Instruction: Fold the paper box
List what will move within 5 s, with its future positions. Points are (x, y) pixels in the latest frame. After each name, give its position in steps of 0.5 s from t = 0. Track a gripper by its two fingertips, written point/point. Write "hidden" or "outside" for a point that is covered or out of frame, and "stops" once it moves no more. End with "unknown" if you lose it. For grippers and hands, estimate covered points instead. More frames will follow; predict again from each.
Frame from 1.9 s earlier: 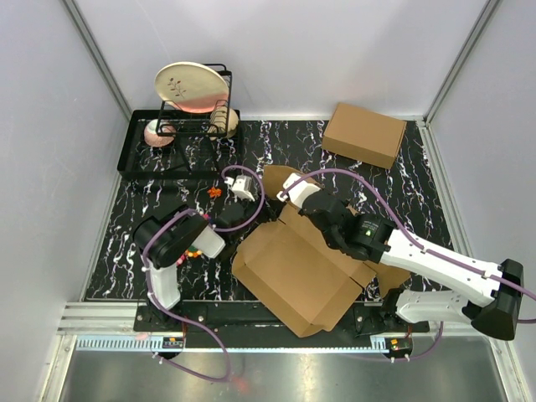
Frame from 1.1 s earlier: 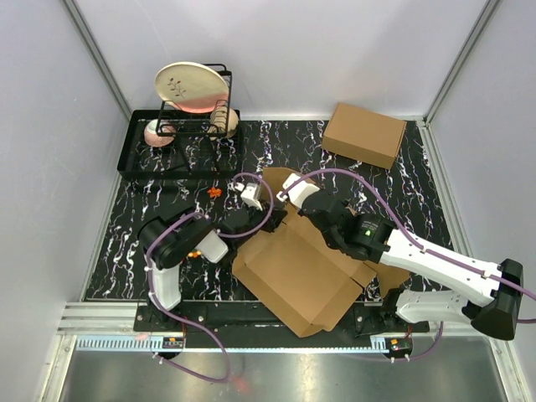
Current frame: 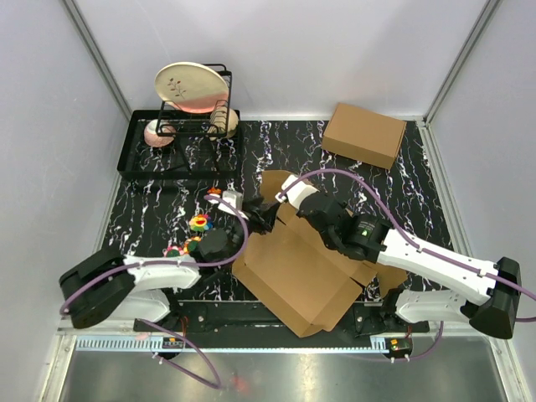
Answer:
left gripper: (280, 203)/(271, 226) (266, 186)/(264, 204) (273, 187)/(268, 204) (276, 187)/(270, 200) (276, 194)/(271, 201) (276, 205)/(269, 216) (281, 217)/(273, 232) (282, 231)/(277, 241) (283, 234)/(279, 243) (288, 239)/(283, 250) (292, 245)/(286, 257)
right gripper: (285, 209)/(291, 203) (282, 214)/(290, 208) (282, 214)/(290, 208) (282, 214)/(290, 208) (282, 215)/(290, 208) (282, 215)/(289, 209) (281, 218)/(288, 211) (281, 225)/(287, 218) (282, 226)/(288, 220) (283, 229)/(290, 222) (285, 231)/(291, 224)

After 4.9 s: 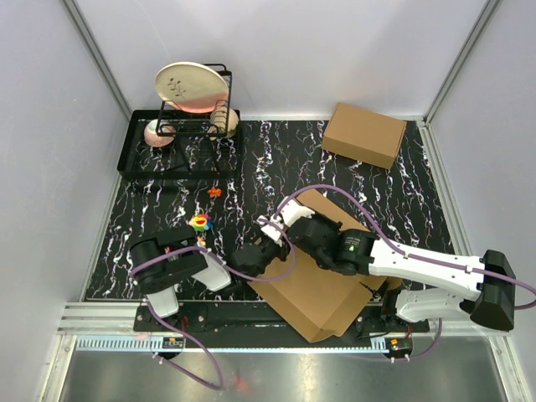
left gripper: (291, 244)/(286, 255) (294, 250)/(286, 264) (289, 240)/(282, 253) (283, 230)/(277, 242) (287, 231)/(283, 242) (289, 226)/(285, 236) (288, 222)/(285, 231) (288, 220)/(285, 228) (289, 214)/(287, 223) stops

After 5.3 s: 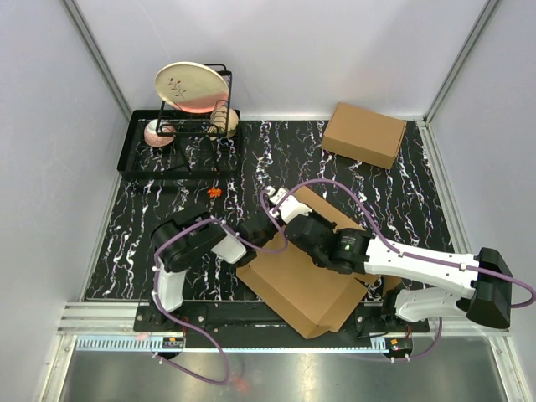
unfolded brown cardboard box: (314, 261) (307, 258) (302, 253) (303, 245) stops
left gripper: (288, 212)/(287, 221) (279, 211)/(282, 218) (272, 210)/(278, 215) (270, 210)/(276, 213) (268, 209)/(275, 212) (268, 209)/(275, 212) (268, 209)/(275, 212) (266, 210)/(273, 213) (266, 207)/(273, 209) (269, 198)/(276, 201) (269, 200)/(278, 204)
right gripper: (283, 229)/(290, 222) (286, 217)/(304, 206) (297, 205)/(321, 194) (329, 194)/(343, 194) (344, 198)/(354, 199) (342, 203)/(352, 204) (339, 207)/(349, 207) (339, 209)/(349, 208) (342, 216)/(352, 207) (347, 230)/(357, 214) (344, 236)/(353, 221)

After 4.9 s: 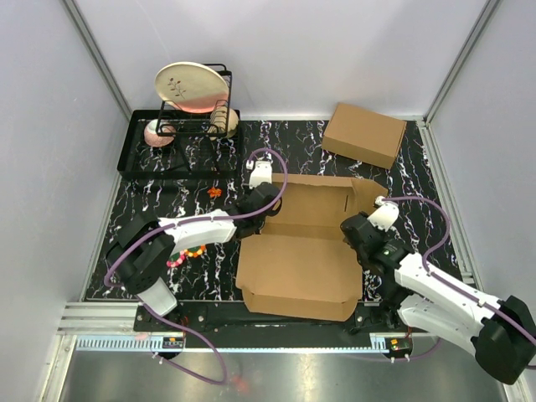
right gripper: (345, 237)/(354, 222) (341, 233)/(351, 218) (334, 225)/(348, 212) (338, 224)/(353, 208) (335, 224)/(351, 210) (339, 224)/(356, 205) (338, 228)/(355, 212) (335, 226)/(352, 213) (339, 227)/(355, 206) (343, 229)/(358, 204) (343, 233)/(355, 220)

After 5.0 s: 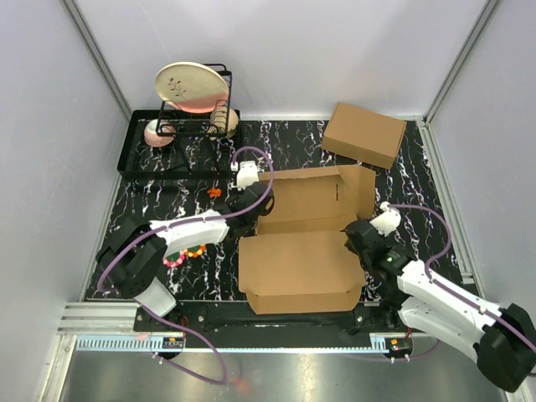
right gripper: (343, 233)/(354, 222) (344, 229)/(355, 217) (343, 227)/(355, 211) (340, 227)/(356, 207) (341, 225)/(355, 208) (342, 223)/(354, 207) (339, 221)/(349, 207) (330, 222)/(338, 214) (341, 212)/(349, 209) (353, 202)/(360, 205) (361, 194)/(369, 202)

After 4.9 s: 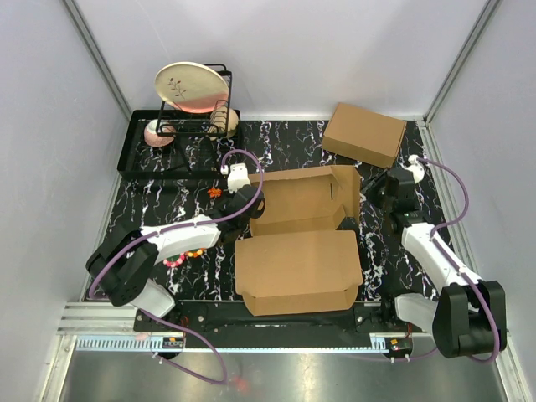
right gripper: (363, 193)/(370, 201) (351, 196)/(360, 206) (342, 195)/(353, 208) (338, 195)/(351, 209) (338, 197)/(351, 213) (335, 201)/(349, 216) (328, 202)/(341, 216) (330, 202)/(339, 212) (333, 205)/(342, 210) stops

